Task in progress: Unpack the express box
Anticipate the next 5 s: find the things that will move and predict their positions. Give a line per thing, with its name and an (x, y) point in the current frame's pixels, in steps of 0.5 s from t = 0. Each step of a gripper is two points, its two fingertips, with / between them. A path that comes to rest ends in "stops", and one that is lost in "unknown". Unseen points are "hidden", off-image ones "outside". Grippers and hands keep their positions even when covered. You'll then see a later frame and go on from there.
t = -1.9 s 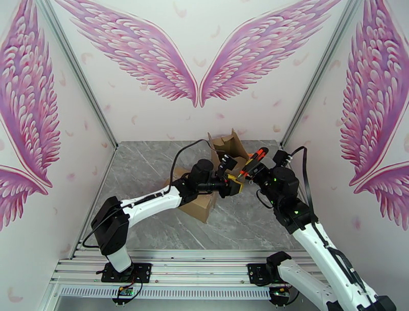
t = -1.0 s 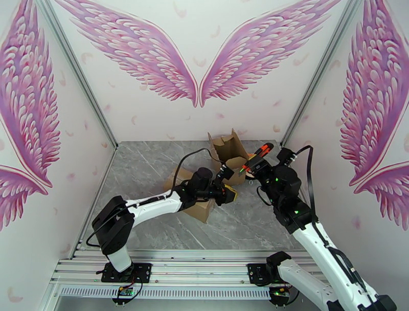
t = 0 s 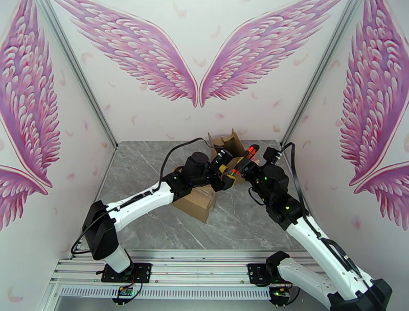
orange and black utility knife: (244, 161) (242, 161) (239, 161) (233, 164) (227, 168) (225, 171) (229, 171) stops
left gripper: (229, 171)/(236, 179) (229, 169)/(234, 176) (229, 168)/(232, 173) (223, 172)/(225, 176) (216, 177)/(218, 180) (214, 180)/(216, 183) (219, 180)/(222, 183) (222, 179)/(224, 183) (222, 181)/(224, 185) stops
right gripper: (239, 159)/(242, 164) (236, 159)/(239, 164) (234, 159)/(236, 164) (234, 160)/(231, 169) (234, 163)/(226, 175) (232, 161)/(222, 176) (224, 157)/(221, 171) (222, 159)/(220, 170) (222, 160)/(221, 170) (223, 162)/(221, 170) (223, 163)/(222, 170)

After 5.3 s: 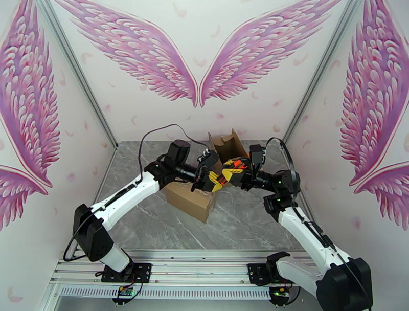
orange and black utility knife: (229, 171) (227, 171) (208, 168) (186, 165) (177, 164) (173, 164) (173, 166) (173, 168) (176, 170) (180, 174) (185, 177)
left gripper: (220, 182)/(222, 186) (208, 169)/(215, 181) (179, 167)/(184, 176) (162, 173)/(165, 178) (165, 176)/(167, 179) stops
right gripper: (224, 164)/(222, 170) (221, 164)/(219, 169) (203, 163)/(201, 167) (181, 161)/(180, 165) (172, 160)/(171, 163) (169, 160)/(168, 164) (169, 162)/(167, 166) (169, 164)/(168, 168) (172, 167)/(170, 170) (177, 170)/(175, 173) (182, 173)/(180, 176)

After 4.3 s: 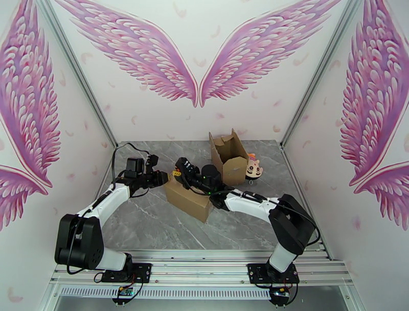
orange and black utility knife: (178, 172) (183, 176) (189, 179) (194, 182) (201, 186) (207, 187) (215, 188) (222, 189) (231, 183) (220, 173) (206, 166)
taped cardboard box: (190, 194) (190, 194) (190, 194) (190, 194) (191, 193) (191, 193) (191, 193) (191, 192) (187, 186) (180, 182) (178, 180)
right gripper: (174, 169)/(173, 172) (180, 172)/(178, 175) (185, 175)/(183, 178) (190, 178)/(188, 181) (197, 181)/(194, 184) (203, 182)/(201, 185) (211, 183)/(208, 187) (219, 184)/(216, 188) (227, 178)/(225, 181) (217, 169)/(214, 172) (203, 163)/(201, 166)

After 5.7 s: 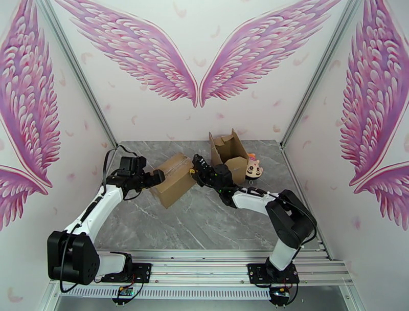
orange and black utility knife: (195, 170) (200, 162) (198, 160) (197, 169) (206, 174) (210, 172) (209, 169) (207, 166) stops
taped cardboard box: (173, 180) (173, 180) (172, 181) (172, 187) (174, 191) stops
left gripper: (162, 174)/(165, 179) (159, 173)/(162, 178) (158, 173)/(161, 178) (161, 176)/(164, 182) (160, 180)/(162, 185) (165, 181)/(168, 190) (176, 182)/(179, 197) (187, 182)/(191, 204) stops
right gripper: (192, 167)/(190, 170) (198, 159)/(196, 162) (195, 157)/(193, 160) (194, 167)/(192, 170) (204, 172)/(201, 175) (208, 169)/(207, 172) (206, 165)/(206, 169) (204, 161)/(205, 166) stops

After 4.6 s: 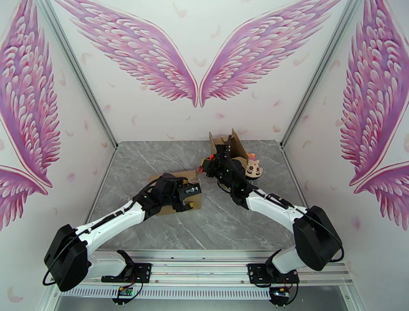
orange and black utility knife: (206, 164) (208, 165) (209, 167) (210, 168) (212, 171) (213, 173) (214, 174) (215, 175) (217, 177) (220, 178) (223, 179)
taped cardboard box: (175, 192) (175, 192) (176, 191) (176, 192) (177, 193) (178, 194) (178, 195) (178, 195) (180, 194) (183, 192) (186, 192)
right gripper: (204, 159)/(205, 164) (205, 161)/(207, 166) (207, 163)/(208, 168) (207, 164)/(209, 169) (209, 167)/(211, 172) (210, 169)/(212, 174) (211, 170)/(213, 175) (212, 171)/(215, 176) (215, 172)/(217, 177) (217, 174)/(219, 179) (219, 175)/(221, 180)

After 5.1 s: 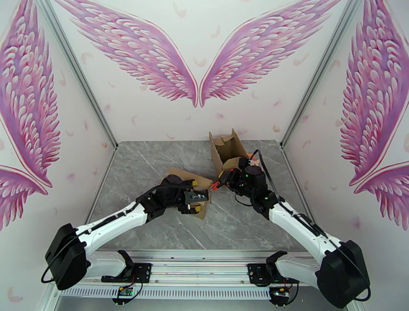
orange and black utility knife: (223, 179) (229, 177) (227, 176) (226, 179) (225, 181) (225, 183) (224, 184) (224, 184) (225, 185) (227, 187) (229, 186)
taped cardboard box: (187, 193) (187, 193) (187, 192) (188, 190) (188, 189) (190, 188) (193, 187) (195, 186) (200, 186) (203, 186) (205, 186)
right gripper: (219, 175)/(222, 180) (226, 173)/(228, 179) (224, 173)/(226, 178) (223, 175)/(225, 180) (222, 177)/(224, 182) (221, 178)/(224, 183) (221, 179)/(223, 184) (221, 179)/(223, 184) (222, 180)/(224, 185) (224, 181)/(227, 186) (226, 180)/(228, 185)

